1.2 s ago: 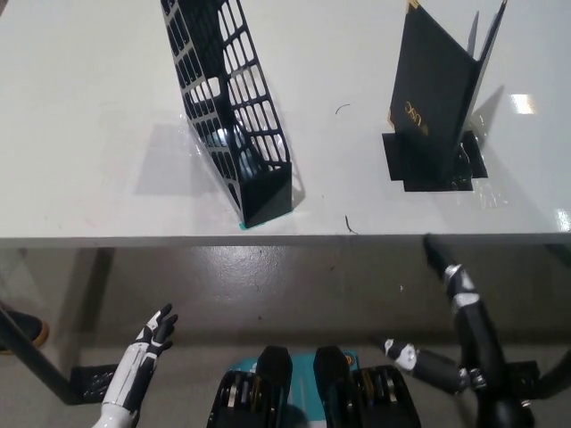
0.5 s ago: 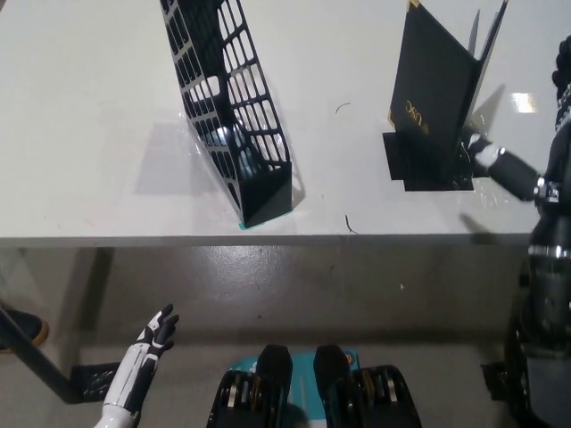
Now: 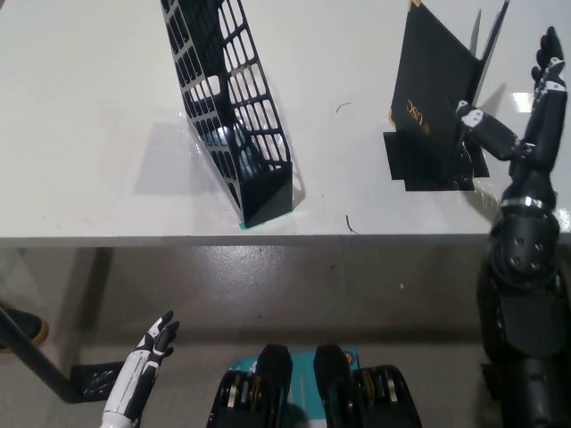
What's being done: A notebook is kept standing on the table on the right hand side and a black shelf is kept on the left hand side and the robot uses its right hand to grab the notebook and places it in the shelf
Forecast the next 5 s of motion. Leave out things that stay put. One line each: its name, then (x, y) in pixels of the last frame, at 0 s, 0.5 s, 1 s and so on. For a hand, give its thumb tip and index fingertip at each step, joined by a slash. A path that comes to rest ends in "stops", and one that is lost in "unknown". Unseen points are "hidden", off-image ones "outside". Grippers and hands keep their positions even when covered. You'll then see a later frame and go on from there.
black notebook with gold lettering: (438, 90) (435, 89) (459, 88) (458, 57) (465, 21) (464, 12) hidden (271, 8) (255, 14) (234, 49) (223, 78)
left robot hand: (172, 350)/(171, 312) (174, 350)/(173, 312) (174, 349)/(174, 311) (174, 345)/(174, 307) (174, 346)/(174, 309) (174, 346)/(174, 308) (175, 345)/(175, 307) (178, 347)/(179, 310) (180, 348)/(181, 310) (180, 346)/(182, 308) (181, 343)/(183, 305)
right robot hand: (458, 103)/(552, 29) (404, 85)/(483, 30) (466, 61)/(505, 53) (477, 35)/(511, 36) (494, 2)/(538, 4) (497, 0)/(549, 0) outside outside outside outside outside

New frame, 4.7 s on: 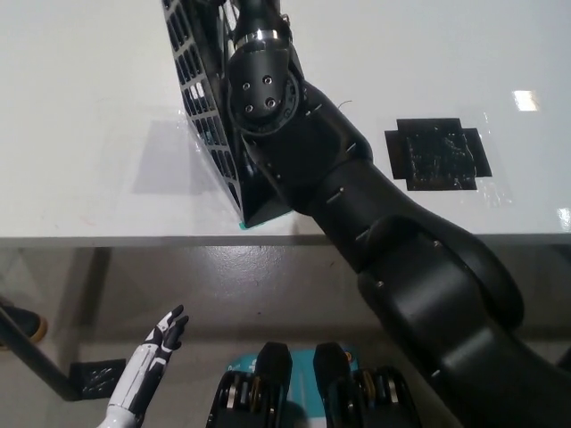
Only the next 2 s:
black notebook with gold lettering: (224, 71) (222, 82) stops
right robot hand: outside outside (288, 6)/(395, 0) (377, 184)/(466, 113) (393, 304)/(465, 223)

